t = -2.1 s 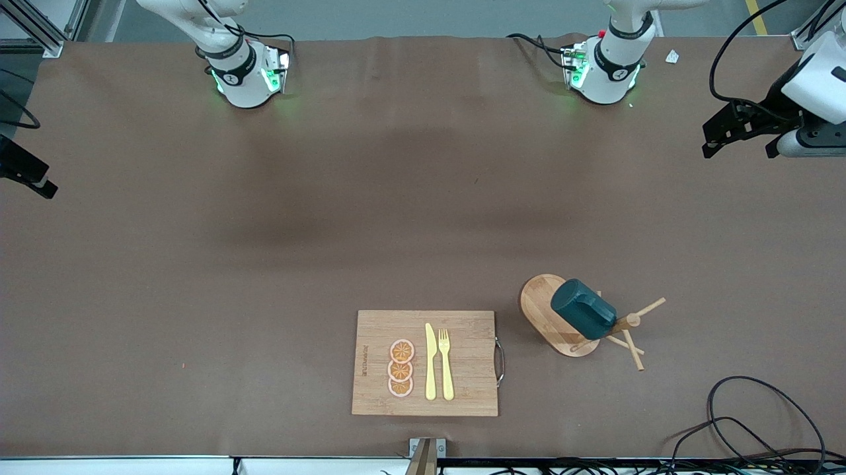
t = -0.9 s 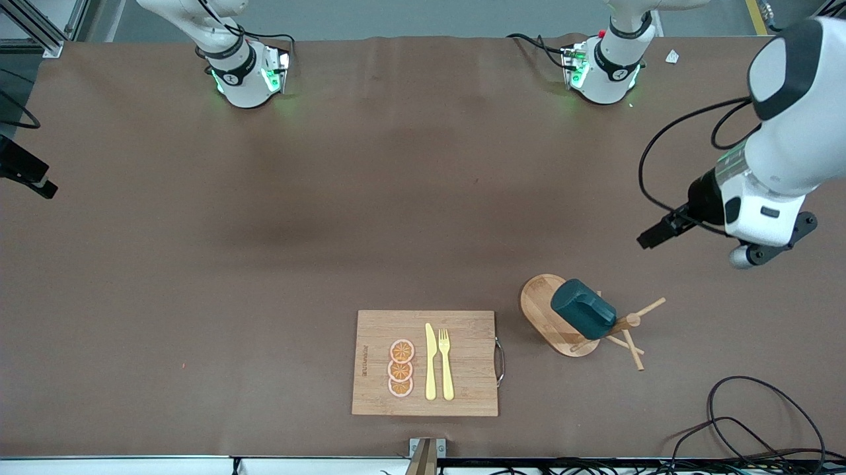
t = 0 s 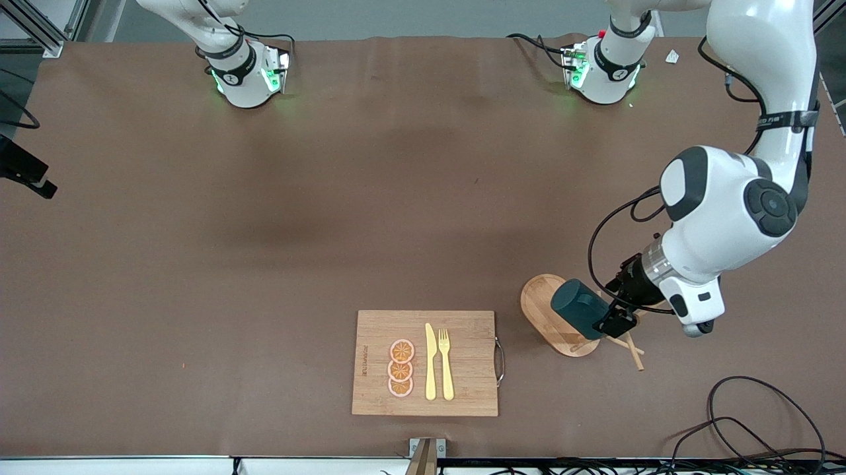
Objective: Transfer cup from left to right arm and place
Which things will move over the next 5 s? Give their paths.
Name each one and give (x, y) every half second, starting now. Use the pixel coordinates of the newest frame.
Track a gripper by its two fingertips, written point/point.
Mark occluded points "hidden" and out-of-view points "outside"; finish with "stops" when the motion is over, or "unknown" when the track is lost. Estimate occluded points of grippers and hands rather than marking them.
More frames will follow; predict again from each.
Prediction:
dark teal cup: (583, 309) (582, 310) (571, 304) (528, 280) (449, 255) (395, 255) (369, 248) (367, 249) (367, 245) stops
robot's left gripper: (598, 328)/(609, 291) (582, 328)/(593, 292) (577, 324)/(586, 294) (532, 292)/(548, 264) (431, 259)/(457, 241) (376, 249)/(407, 244) (353, 240)/(383, 242) (353, 244)/(380, 249) (350, 227)/(382, 233) (345, 192)/(380, 188) (379, 205)/(419, 190)
robot's right gripper: outside/(55, 195) outside/(54, 195) outside/(54, 195) outside/(54, 195) outside/(54, 195) outside/(54, 195) outside/(54, 195) outside/(53, 196) outside/(53, 196) outside/(53, 196) (45, 214)/(98, 215)

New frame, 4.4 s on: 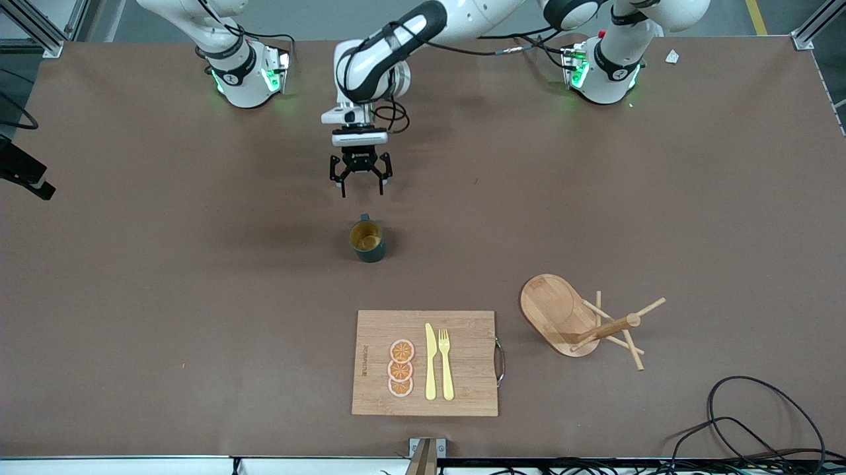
dark teal cup: (369, 240) (369, 240) (369, 240) (369, 240) (369, 240) (369, 240) hidden hidden (270, 293) (240, 298) (201, 305)
robot's left gripper: (345, 197)/(380, 195) (361, 194)/(400, 181) (497, 266)/(538, 243) (639, 258)/(690, 241) (727, 192)/(786, 190) (719, 167)/(779, 166) (722, 167)/(781, 166) (728, 166)/(788, 165) (734, 167)/(794, 165) stops
robot's right gripper: outside/(53, 196) (26, 205)/(81, 208) (133, 242)/(175, 241) (230, 257)/(267, 267) (314, 249)/(348, 267) (355, 240)/(386, 258) (368, 237)/(393, 251) (376, 241)/(382, 244) (332, 266)/(334, 266) (219, 296)/(221, 296) (204, 296)/(209, 295)

